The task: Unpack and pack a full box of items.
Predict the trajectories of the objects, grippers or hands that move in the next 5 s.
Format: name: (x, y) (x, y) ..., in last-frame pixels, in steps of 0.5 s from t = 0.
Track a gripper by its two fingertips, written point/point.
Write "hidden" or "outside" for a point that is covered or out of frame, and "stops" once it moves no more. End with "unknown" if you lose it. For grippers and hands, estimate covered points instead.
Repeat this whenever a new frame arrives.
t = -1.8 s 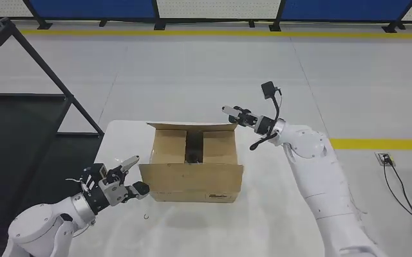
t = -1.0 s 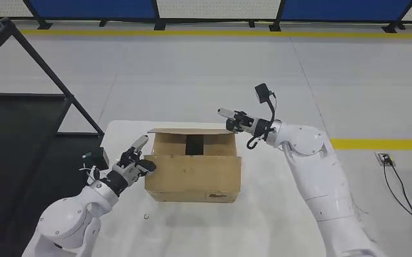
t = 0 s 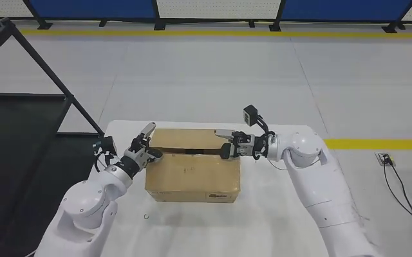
clear tape strip: (132, 163) (132, 163) (132, 163) (132, 163) (132, 163) (132, 163) (132, 163) (131, 160) (129, 156) (128, 149) (127, 144)
robot's left gripper: (157, 153)/(153, 122) (142, 146)/(125, 115) (121, 169)/(99, 140) (126, 174)/(106, 144) (136, 177)/(124, 148) (145, 169)/(135, 140) (149, 168)/(139, 140) (146, 158)/(130, 133) (132, 145)/(106, 124) (121, 139)/(87, 120) (112, 134)/(71, 117)
robot's right gripper: (216, 131)/(221, 152) (216, 135)/(221, 152) (222, 137)/(225, 154) (221, 139)/(225, 155) (216, 143)/(223, 157) (216, 143)/(222, 157) (216, 135)/(222, 151) (217, 135)/(223, 151) (216, 135)/(223, 151) (215, 136)/(222, 152) (214, 137)/(221, 153)

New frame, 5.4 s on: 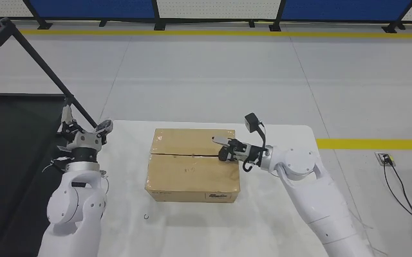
clear tape strip: (126, 138) (126, 134) (136, 128) (153, 132) (163, 134) (171, 135) (180, 139) (188, 143) (193, 148) (194, 150) (194, 155)
robot's left gripper: (108, 124)/(63, 106) (111, 116)/(63, 96) (136, 112)/(94, 89) (163, 117)/(132, 93) (176, 120)/(153, 97) (188, 121)/(172, 97) (205, 126)/(199, 102) (218, 130)/(218, 106) (226, 134)/(231, 110) (230, 133)/(234, 110) (149, 116)/(124, 94)
robot's right gripper: (213, 138)/(221, 153) (216, 132)/(224, 150) (218, 135)/(225, 153) (218, 134)/(225, 152) (227, 131)/(232, 151) (235, 132)/(238, 152) (240, 132)/(241, 151) (251, 132)/(248, 151) (263, 134)/(257, 153) (266, 136)/(259, 154) (270, 146)/(265, 160)

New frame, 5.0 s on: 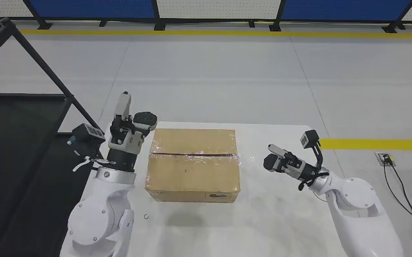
robot's left gripper: (149, 116)/(124, 94) (126, 145)/(103, 123) (107, 145)/(75, 124) (91, 156)/(57, 135) (101, 153)/(71, 131) (110, 154)/(84, 132) (113, 156)/(88, 134) (116, 151)/(91, 129) (141, 148)/(122, 122) (149, 138)/(143, 125) (160, 141)/(160, 141)
robot's right gripper: (270, 146)/(265, 160) (270, 146)/(266, 161) (261, 150)/(264, 162) (245, 153)/(251, 161) (242, 155)/(242, 155) (236, 152)/(236, 152) (229, 150)/(229, 150) (231, 153)/(231, 153) stops

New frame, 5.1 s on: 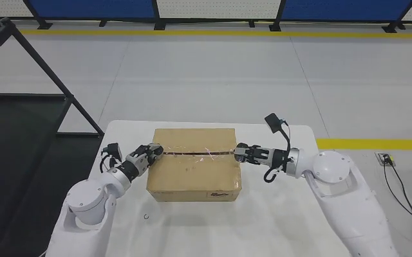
robot's right gripper: (233, 150)/(233, 150) (233, 150)/(233, 150) (229, 151)/(229, 151) (228, 152)/(228, 152) (220, 149)/(220, 149) (210, 142)/(210, 142) (208, 138)/(208, 138) (225, 139)/(225, 139) (234, 141)/(234, 141) (241, 142)/(241, 142) (245, 147)/(245, 147)

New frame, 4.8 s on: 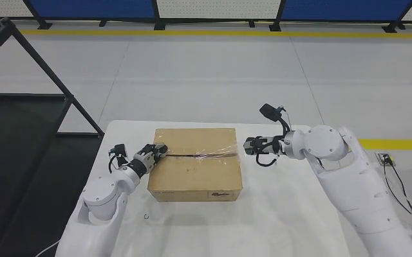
robot's left gripper: (163, 143)/(163, 143) (164, 143)/(164, 143) (164, 143)/(164, 143) (164, 144)/(164, 144) (150, 136)/(150, 136) (131, 136)/(131, 136) (132, 138)/(132, 137) (126, 140)/(126, 140) (118, 142)/(118, 142) (116, 144)/(115, 144) (121, 144)/(121, 144)
robot's right gripper: (243, 145)/(243, 145) (245, 147)/(246, 147) (241, 147)/(251, 150) (238, 143)/(262, 152) (236, 118)/(250, 133) (227, 144)/(227, 144) (217, 151)/(217, 151) (197, 154)/(197, 154) (184, 154)/(184, 154) (169, 159)/(169, 159) (176, 151)/(176, 151)

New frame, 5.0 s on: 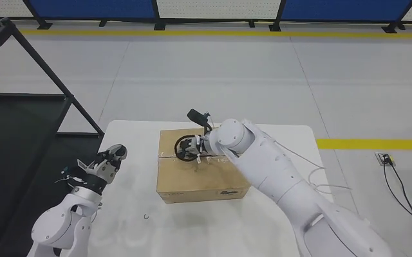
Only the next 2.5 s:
robot's left gripper: (121, 144)/(121, 144) (131, 142)/(131, 142) (135, 142)/(135, 142) (138, 146)/(132, 137) (140, 158)/(122, 131) (140, 157)/(122, 130)
robot's right gripper: (176, 151)/(176, 151) (194, 149)/(194, 149) (221, 151)/(221, 151) (243, 147)/(243, 148) (246, 149)/(246, 149) (242, 154)/(242, 154)

